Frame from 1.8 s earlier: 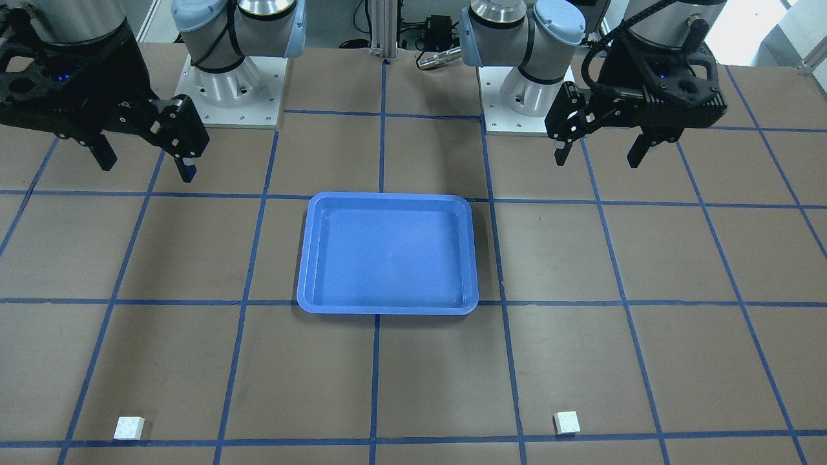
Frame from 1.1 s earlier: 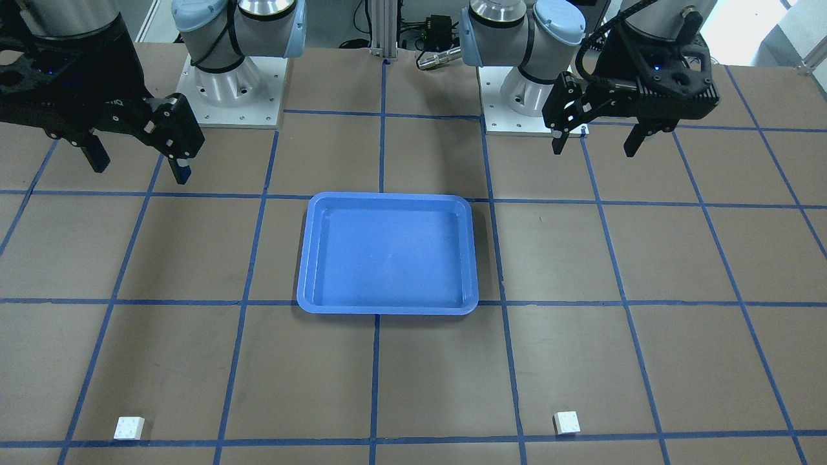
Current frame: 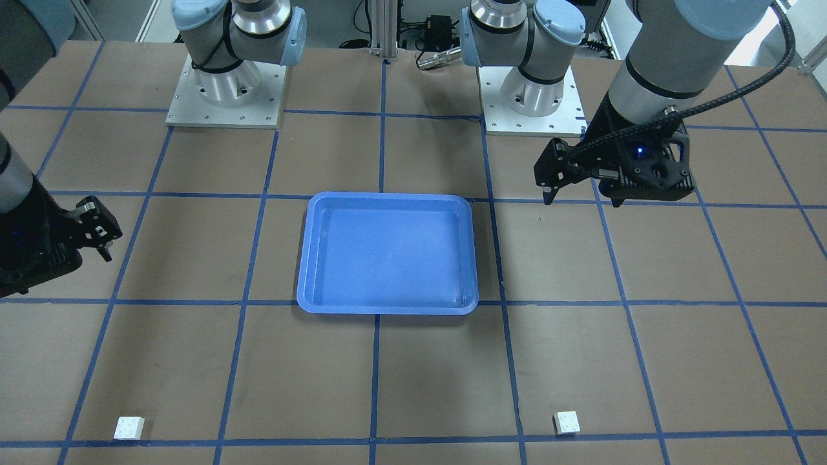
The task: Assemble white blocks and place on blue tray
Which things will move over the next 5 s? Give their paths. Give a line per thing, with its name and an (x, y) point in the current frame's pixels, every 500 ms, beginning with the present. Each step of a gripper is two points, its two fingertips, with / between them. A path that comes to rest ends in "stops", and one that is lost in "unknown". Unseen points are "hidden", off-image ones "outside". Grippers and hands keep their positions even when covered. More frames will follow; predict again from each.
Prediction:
white block: (129, 428) (129, 428) (129, 428) (129, 428) (129, 428) (129, 428) (129, 428) (143, 413) (165, 391) (233, 330) (268, 291)
white block: (566, 422) (566, 422) (566, 422) (566, 422) (566, 422) (567, 423) (569, 424) (546, 395) (513, 355) (457, 274) hidden
robot's left gripper: (608, 206)/(548, 202) (602, 257)/(543, 254) (592, 346)/(536, 344) (584, 372)/(532, 370) (594, 405)/(542, 406) (596, 427)/(548, 428) (586, 428)/(548, 429) (573, 425)/(553, 425) (519, 359)/(500, 358) (466, 280)/(448, 280) (426, 266)/(409, 266)
robot's right gripper: (105, 257)/(28, 286) (58, 299)/(7, 353) (95, 364)/(67, 423) (121, 398)/(100, 458) (128, 399)/(109, 457) (133, 398)/(115, 454) (137, 400)/(121, 450) (138, 411)/(131, 434) (168, 383)/(164, 406) (237, 321)/(237, 342) (272, 264)/(273, 284)

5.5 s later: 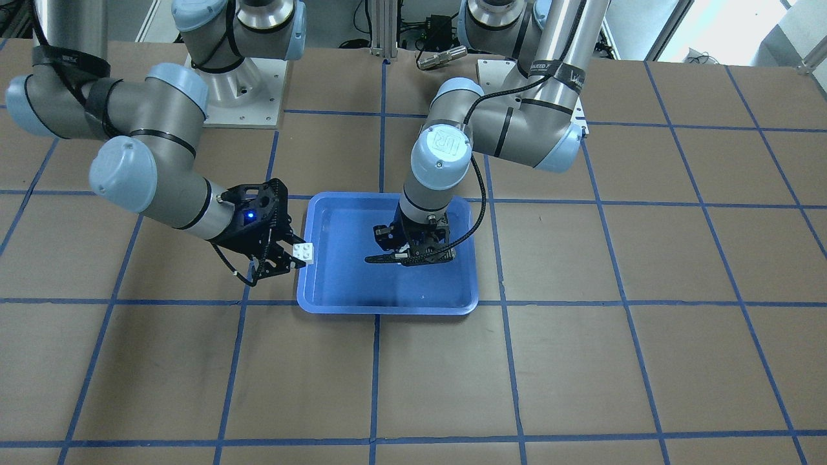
white block: (302, 253) (326, 247) (332, 245) (342, 245) (360, 247) (369, 250) (373, 251) stops
robot's left gripper: (410, 259)/(393, 260) (403, 255)/(386, 256) (409, 252)/(377, 253) (433, 258)/(397, 258) (419, 258)/(414, 258) (413, 259)/(413, 259) stops
robot's right gripper: (304, 245)/(304, 264) (329, 241)/(329, 258) (333, 238)/(333, 255) (341, 236)/(341, 252) (360, 238)/(359, 254) (370, 242)/(370, 258) (374, 244)/(374, 259) (379, 244)/(380, 259) (379, 245)/(380, 261) (372, 236)/(371, 275) (337, 229)/(321, 271)

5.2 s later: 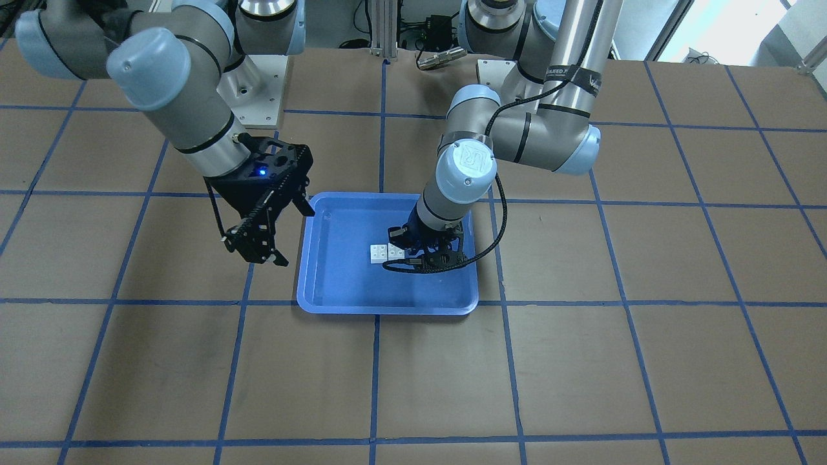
robot's left gripper: (409, 258)/(409, 258) (403, 256)/(403, 256) (400, 256)/(400, 256) (403, 260)/(403, 260) (449, 259)/(449, 259) (563, 222)/(554, 221) (606, 191)/(557, 187) (601, 205)/(538, 197) (594, 183)/(530, 173) (613, 174)/(549, 167) (616, 191)/(554, 186)
robot's right gripper: (311, 217)/(287, 262) (252, 173)/(204, 214) (234, 145)/(165, 170) (226, 155)/(150, 167) (224, 174)/(146, 176) (229, 163)/(154, 162) (234, 152)/(161, 152) (233, 151)/(159, 150) stops

